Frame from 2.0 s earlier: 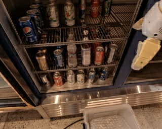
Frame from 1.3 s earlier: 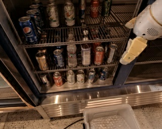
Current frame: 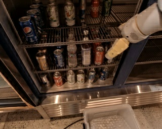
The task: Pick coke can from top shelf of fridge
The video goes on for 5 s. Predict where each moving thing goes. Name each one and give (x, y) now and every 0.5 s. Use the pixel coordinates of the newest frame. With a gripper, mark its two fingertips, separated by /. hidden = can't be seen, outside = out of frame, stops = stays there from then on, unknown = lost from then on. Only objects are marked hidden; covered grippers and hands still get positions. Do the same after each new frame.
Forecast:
robot gripper: (107, 57)/(119, 27) (103, 51)/(118, 25) (94, 46)/(110, 21) (86, 41)/(102, 18) (81, 37)/(99, 15) (79, 33)/(99, 13) (80, 31)/(101, 13) (81, 29)/(102, 13) (82, 27)/(103, 13) (81, 24)/(102, 11) (80, 21)/(101, 9)

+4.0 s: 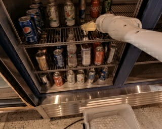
robot gripper: (82, 27)/(103, 13) (81, 24)/(102, 11) (80, 21)/(101, 9) (80, 18)/(100, 7) (81, 16)/(101, 6) (82, 15)/(101, 5) (83, 14)/(102, 4) (84, 11)/(103, 3) (86, 10)/(103, 3) (87, 9)/(101, 3) (89, 8)/(99, 5)

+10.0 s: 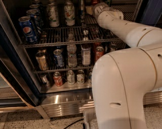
red coke can: (95, 8) (95, 8) (95, 8) (95, 8) (95, 8) (93, 7) (93, 7) (92, 7) (92, 7) (94, 7) (96, 7)
slim blue and silver can: (82, 9) (81, 8) (80, 8) (79, 8) stops
robot gripper: (86, 9)/(101, 3) (85, 9)/(101, 3) (84, 9)/(101, 3) (83, 9)/(102, 3) (81, 11)/(104, 3) (86, 8)/(99, 4) (87, 7)/(97, 4) (87, 7)/(97, 4) (87, 7)/(96, 4) (89, 6)/(98, 3) (91, 5)/(100, 3)

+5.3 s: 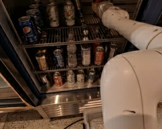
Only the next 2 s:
red coke can: (97, 7) (95, 8) (94, 10) (96, 11) (97, 11)
robot gripper: (92, 5)/(102, 4) (90, 6)/(100, 4) (89, 7)/(99, 6) (90, 9)/(100, 7) (92, 9)/(102, 7)

